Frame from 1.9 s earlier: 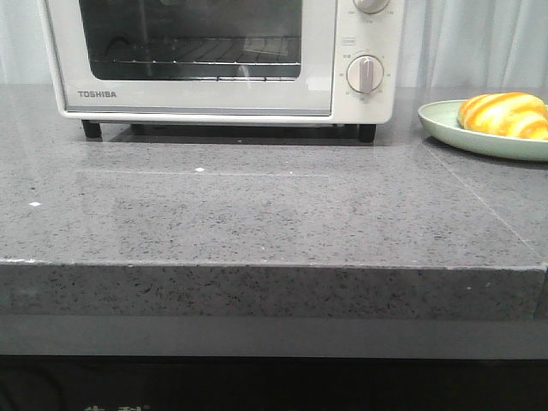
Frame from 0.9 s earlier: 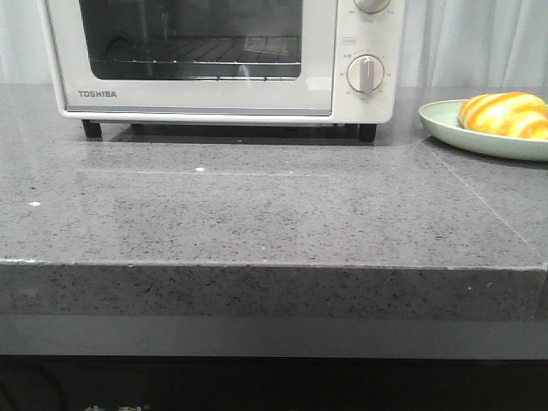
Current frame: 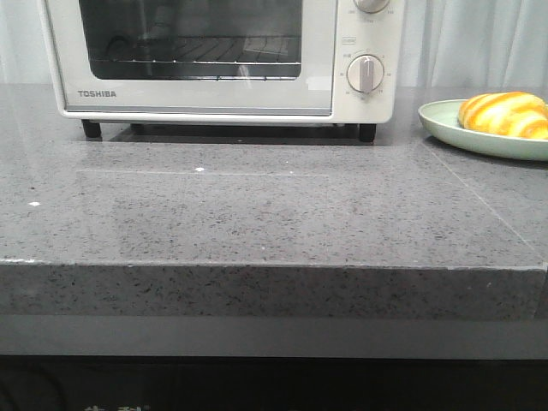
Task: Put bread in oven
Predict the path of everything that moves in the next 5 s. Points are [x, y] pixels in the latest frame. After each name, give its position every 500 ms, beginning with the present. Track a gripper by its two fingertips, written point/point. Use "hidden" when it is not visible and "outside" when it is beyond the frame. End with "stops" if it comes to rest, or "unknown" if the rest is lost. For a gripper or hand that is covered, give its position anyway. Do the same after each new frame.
toaster oven door: [192, 51] [192, 51] [192, 51] [192, 51] [192, 51] [185, 51] [175, 142] stops
robot's right gripper: outside outside outside outside outside outside outside outside outside outside [543, 93]/outside

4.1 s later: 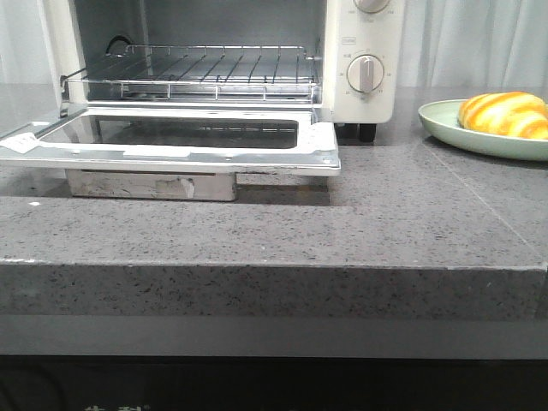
golden croissant: [507, 116] [504, 113] [502, 109] [503, 98] [515, 58] [533, 12] [421, 2] [277, 5] [223, 18] [223, 21] [234, 26]
robot's right gripper: outside outside [529, 105]/outside [513, 141]/outside [531, 107]/outside outside [451, 2]/[485, 17] [271, 14]/[305, 25] [219, 38]/[248, 41] [224, 40]/[251, 42] [218, 41]/[267, 45]

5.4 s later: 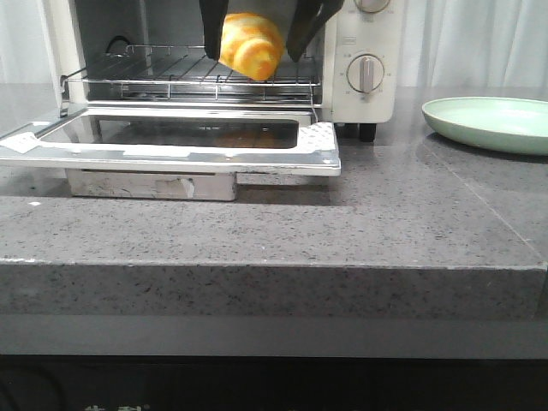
robot's right gripper: [216, 48]/[277, 51] [207, 14]/[277, 13] outside outside stops

